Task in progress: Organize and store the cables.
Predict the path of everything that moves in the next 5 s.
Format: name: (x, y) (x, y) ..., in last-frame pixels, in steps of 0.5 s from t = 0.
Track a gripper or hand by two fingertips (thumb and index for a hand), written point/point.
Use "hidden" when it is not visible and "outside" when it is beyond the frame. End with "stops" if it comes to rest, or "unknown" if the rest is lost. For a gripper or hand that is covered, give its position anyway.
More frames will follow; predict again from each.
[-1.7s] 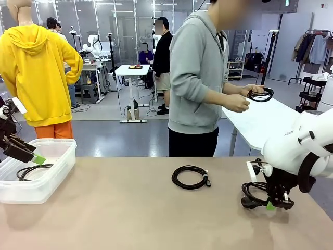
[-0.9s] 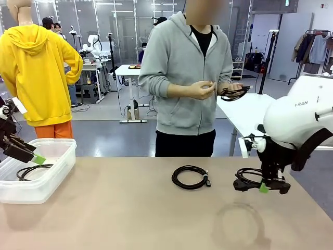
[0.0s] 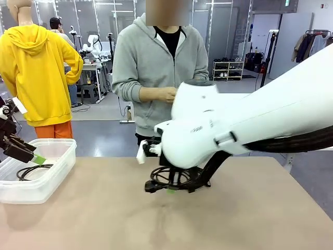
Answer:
coiled black power cable: (170, 180) (166, 190) (162, 201) (160, 205) stops
coiled black USB cable: hidden hidden (175, 98) (177, 99) (176, 102) (174, 104) (175, 103) (177, 101) (185, 99) (189, 98) (190, 97)
hand on the left: (180, 91)/(183, 94) (175, 91)/(178, 95) (170, 92)/(174, 95) (173, 90)/(177, 93) (173, 91)/(175, 95) (170, 92)/(172, 97) (171, 91)/(172, 96) (173, 89)/(172, 93) (180, 86)/(181, 90) (184, 85)/(188, 88) (186, 85)/(190, 89)
hand on the right: (185, 87)/(183, 93) (180, 88)/(178, 94) (174, 88)/(174, 94) (175, 89)/(176, 94) (174, 90)/(177, 96) (172, 91)/(174, 96) (173, 89)/(175, 94) (175, 86)/(176, 92) (183, 84)/(185, 90) (188, 83)/(188, 89) (189, 83)/(190, 89)
robot's left gripper: (42, 162)/(35, 151) (42, 162)/(34, 151) (42, 162)/(34, 151) (42, 163)/(34, 151) (28, 178)/(27, 160) (23, 178)/(24, 159) (23, 179)/(24, 160) (23, 179)/(24, 160) (23, 179)/(24, 160) (24, 178)/(25, 159) (72, 182)/(74, 158)
robot's right gripper: (169, 188)/(168, 192) (158, 207)/(158, 211) (159, 206)/(157, 218) (165, 189)/(160, 209) (201, 163)/(195, 181) (249, 164)/(247, 181) (299, 160)/(301, 177) (332, 182)/outside (330, 179)/outside stops

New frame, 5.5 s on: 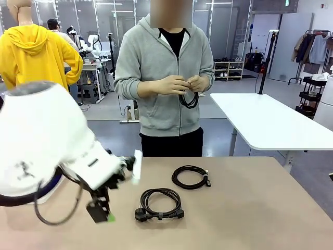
coiled black power cable: (160, 205) (160, 205) (160, 205) (160, 205) (160, 205) (160, 205) (160, 205) (159, 206) (159, 198) (161, 182) (160, 185)
coiled black USB cable: (189, 96) (183, 97) (179, 97) (175, 98) (172, 99) (171, 99) (171, 99) (173, 99) (179, 107) (187, 122) (198, 132)
hand on the left: (186, 83)/(190, 85) (183, 83)/(186, 85) (178, 84)/(182, 86) (173, 85)/(177, 86) (169, 85)/(173, 87) (167, 85)/(170, 87) (168, 86)/(169, 89) (172, 87)/(174, 92) (178, 101)/(179, 108) (184, 123)/(182, 131) (189, 130)/(186, 136)
hand on the right: (188, 80)/(189, 86) (186, 82)/(185, 88) (182, 83)/(181, 89) (178, 84)/(176, 90) (174, 85)/(172, 90) (172, 84)/(170, 90) (171, 84)/(170, 90) (175, 86)/(174, 92) (183, 100)/(185, 105) (194, 122)/(198, 126) (202, 129)/(208, 137)
robot's left gripper: (111, 219)/(116, 189) (137, 224)/(142, 195) (147, 222)/(151, 196) (148, 222)/(152, 196) (157, 221)/(158, 199) (160, 220)/(160, 201) (160, 221)/(160, 216) (160, 220)/(160, 219) (160, 219)/(160, 215) (161, 195)/(161, 191) (160, 198)/(160, 194)

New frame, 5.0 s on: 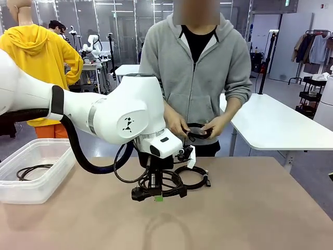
coiled black power cable: (160, 185) (138, 159) (106, 134) (74, 126) (57, 136) (47, 152) (37, 168) (36, 171) stops
coiled black USB cable: (198, 132) (229, 174) (252, 207) (259, 218) stops
hand on the left: (189, 130)/(186, 136) (177, 140)/(175, 145) (161, 141)/(159, 146) (153, 148)/(150, 153) (152, 154)/(149, 158) (152, 154)/(149, 159) (151, 154)/(149, 159) (154, 145)/(152, 150) (153, 145)/(152, 150) (134, 149)/(133, 154) (118, 152)/(116, 157)
hand on the right: (202, 129)/(208, 137) (230, 165)/(237, 170) (247, 191)/(257, 195) (238, 173)/(243, 178) (226, 155)/(227, 160) (220, 153)/(221, 157) (215, 151)/(215, 155) (218, 154)/(220, 158) (215, 154)/(217, 158) (193, 154)/(195, 158) (174, 153)/(176, 157)
robot's left gripper: (160, 198)/(160, 194) (144, 181)/(146, 177) (100, 139)/(103, 136) (69, 133)/(71, 130) (51, 141)/(53, 138) (39, 153)/(41, 150) (35, 168)/(39, 159) (35, 165)/(39, 155) (34, 165)/(39, 151) stops

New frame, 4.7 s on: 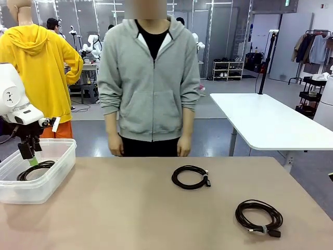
hand on the left: (123, 152)/(121, 156) (115, 153)/(113, 158) (110, 154)/(107, 159) (118, 153)/(116, 158) (122, 153)/(120, 159) (124, 154)/(122, 159) stops
hand on the right: (178, 154)/(181, 158) (170, 152)/(173, 157) (167, 153)/(170, 158) (174, 154)/(176, 158) (176, 154)/(180, 158) (179, 154)/(182, 158) stops
robot's left gripper: (34, 165)/(39, 151) (34, 165)/(39, 151) (34, 165)/(39, 151) (34, 164)/(38, 150) (26, 178)/(32, 161) (19, 185)/(28, 162) stops
robot's right gripper: (331, 180)/outside (331, 180)/outside (331, 180)/outside (331, 180)/outside (327, 175)/outside (301, 184)/(317, 206) (277, 198)/(290, 220) (260, 204)/(269, 226) (260, 218)/(270, 240) (262, 225)/(269, 241) (263, 230)/(268, 242)

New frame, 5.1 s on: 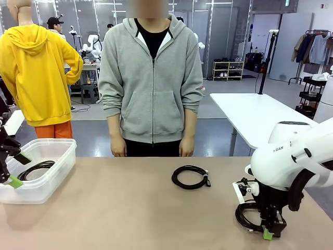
coiled black USB cable: (259, 218) (260, 209) (263, 201) (265, 194) (237, 180) (183, 186) (155, 197) (150, 208) (151, 212) stops
robot's left gripper: (19, 186)/(28, 164) (19, 186)/(28, 164) (19, 186)/(28, 164) (19, 186)/(28, 164) (19, 186)/(28, 164) (19, 186)/(28, 164) (19, 186)/(28, 164) (19, 186)/(28, 164) (23, 190)/(35, 167) (51, 201)/(66, 176) (110, 208)/(119, 184)
robot's right gripper: (263, 230)/(267, 240) (263, 227)/(265, 231) (268, 203)/(269, 207) (268, 206)/(270, 210) (241, 194)/(242, 198) (182, 198)/(183, 202) (152, 208)/(152, 212) (150, 214)/(151, 225) (152, 206)/(153, 220) (176, 184)/(174, 202) (224, 172)/(224, 192)

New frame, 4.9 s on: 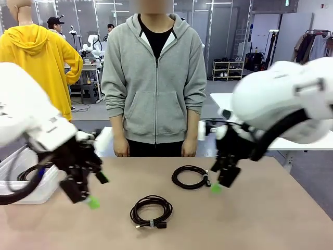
coiled black USB cable: (151, 212) (151, 212) (151, 212) (151, 212) (151, 212) (151, 212) (151, 212) (151, 212) (150, 201) (149, 193) (149, 193)
robot's left gripper: (97, 206)/(107, 182) (154, 210)/(152, 189) (163, 219)/(158, 198) (157, 221)/(154, 199) (154, 225)/(152, 202) (149, 233)/(148, 210) (154, 230)/(153, 217) (153, 229)/(152, 221) (153, 217)/(153, 214) (148, 205)/(148, 201) (148, 207)/(149, 202)
robot's right gripper: (214, 172)/(213, 191) (254, 161)/(256, 181) (286, 161)/(293, 181) (294, 159)/(303, 181) stops

